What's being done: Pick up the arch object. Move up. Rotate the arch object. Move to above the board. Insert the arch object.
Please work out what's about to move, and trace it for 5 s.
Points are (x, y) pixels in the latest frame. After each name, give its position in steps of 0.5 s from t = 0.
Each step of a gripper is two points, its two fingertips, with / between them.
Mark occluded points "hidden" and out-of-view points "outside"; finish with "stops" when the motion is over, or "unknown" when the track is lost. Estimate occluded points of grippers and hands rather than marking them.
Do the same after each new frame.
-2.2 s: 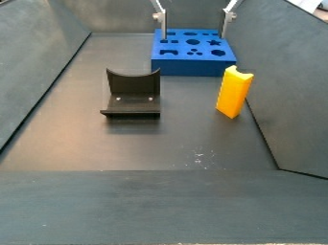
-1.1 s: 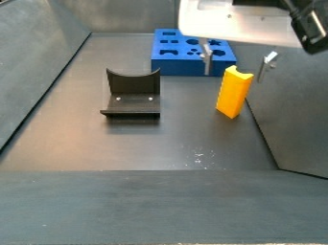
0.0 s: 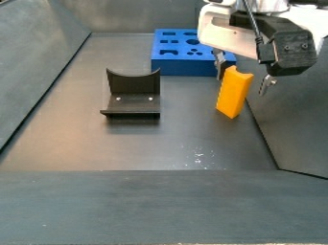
yellow arch block: (234, 92) (237, 93) (235, 90) (236, 83) (241, 68) (231, 45) (229, 28) (230, 12) (231, 9) stops
gripper: (222, 79)/(259, 92) (231, 85)/(248, 91) (230, 80)/(246, 87) (230, 75)/(246, 82) (234, 60)/(251, 66) (224, 37)/(241, 43) (221, 13)/(239, 17) outside outside outside outside

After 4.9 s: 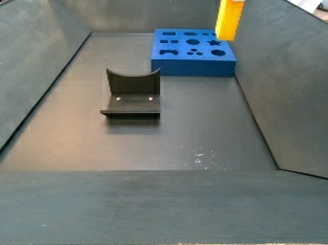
yellow arch block: (231, 8) (230, 8) (230, 7) (231, 6) (232, 6) (231, 15) (229, 34) (225, 50) (221, 65) (216, 78) (213, 83)
gripper: outside outside outside outside outside (244, 4)/(223, 4) (238, 30)/(218, 30) (233, 49)/(215, 49) (229, 63)/(212, 64) (237, 68)/(200, 69) (242, 50)/(202, 50)

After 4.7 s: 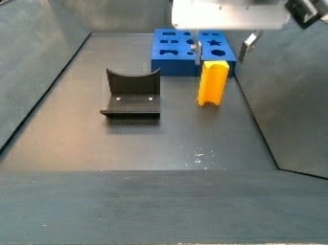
gripper: (238, 61)/(200, 61) (241, 49)/(204, 52) (237, 47)/(207, 56) (231, 45)/(213, 58) (225, 44)/(221, 60) (218, 43)/(228, 61) (212, 44)/(235, 60) (207, 45)/(240, 58) (204, 47)/(243, 56) (203, 50)/(243, 53) (203, 53)/(243, 53)

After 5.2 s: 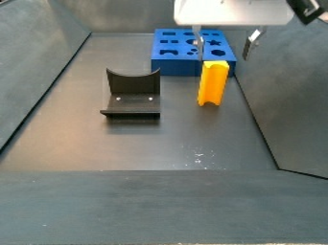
yellow arch block: (213, 83) (213, 83) (212, 80) (209, 63) (205, 46) (203, 26) (201, 6) (202, 0) hidden hidden hidden
gripper: (202, 57)/(242, 57) (201, 71)/(238, 71) (206, 80)/(229, 81) (202, 68)/(219, 68) (196, 48)/(214, 48) (192, 22)/(211, 22) outside outside outside outside outside

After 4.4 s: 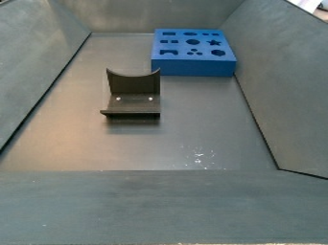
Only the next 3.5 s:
yellow arch block: hidden hidden (174, 0) (167, 3) (159, 19) (158, 27) (166, 32) (168, 36)
gripper: outside outside outside outside (152, 16)/(166, 16) (149, 24)/(163, 24) (159, 30)/(173, 29) (161, 31)/(174, 30)

